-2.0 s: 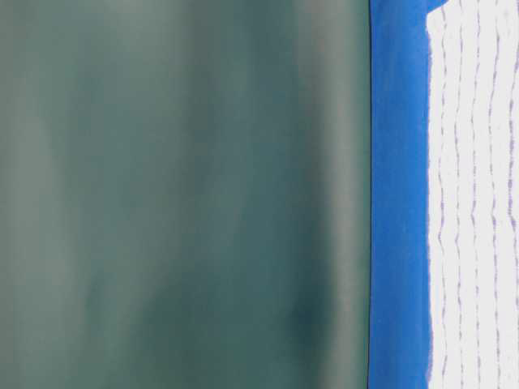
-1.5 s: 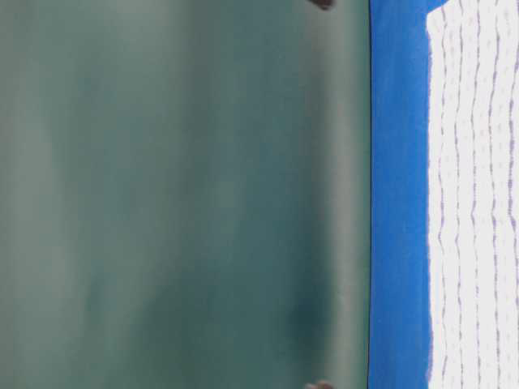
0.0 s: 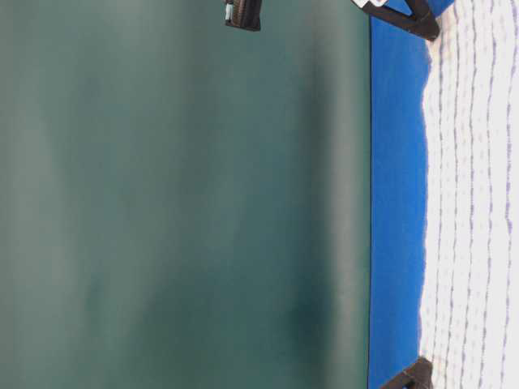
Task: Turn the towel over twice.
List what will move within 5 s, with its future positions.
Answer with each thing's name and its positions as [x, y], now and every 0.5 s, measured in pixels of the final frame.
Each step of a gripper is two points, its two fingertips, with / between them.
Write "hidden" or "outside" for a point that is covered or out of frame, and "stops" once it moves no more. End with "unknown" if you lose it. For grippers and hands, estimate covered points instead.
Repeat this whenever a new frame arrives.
white towel with blue stripes: [475, 198] [412, 199] [350, 201] [299, 197] [319, 195] [386, 195] [458, 195] [478, 196] stops
left gripper: [423, 359]/[430, 365] [322, 356]/[330, 361] [222, 353]/[230, 357] [161, 356]/[169, 358] outside outside outside outside outside outside outside
right gripper: [432, 39]/[439, 32] [332, 30]/[338, 24] [231, 22]/[237, 16] outside outside outside outside outside outside outside outside

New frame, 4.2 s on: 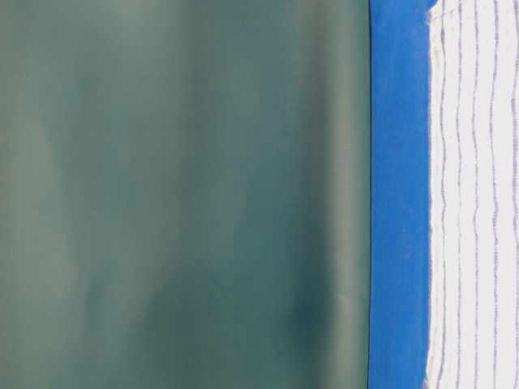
white towel with blue stripes: [478, 196] [478, 196] [478, 196] [478, 196] [478, 196] [478, 196] [478, 196] [457, 195] [402, 191] [321, 185] [285, 184]
left gripper: outside outside outside outside [359, 382]/[367, 387] [383, 375]/[391, 380] [413, 366]/[421, 372] [375, 352]/[382, 357] [277, 335]/[284, 339] [182, 335]/[189, 338] [158, 349]/[165, 352]
right gripper: outside outside outside outside [358, 28]/[364, 22] [383, 30]/[389, 24] [414, 32]/[420, 26] [383, 33]/[389, 27] [292, 27]/[296, 22] [186, 11]/[190, 7] [133, 2]/[137, 0]

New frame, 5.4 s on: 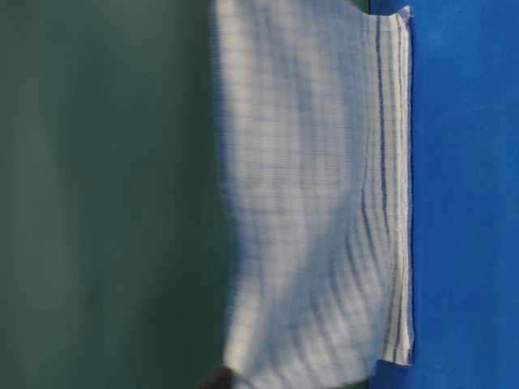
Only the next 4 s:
white towel with blue stripes: [312, 186] [443, 193] [473, 196] stops

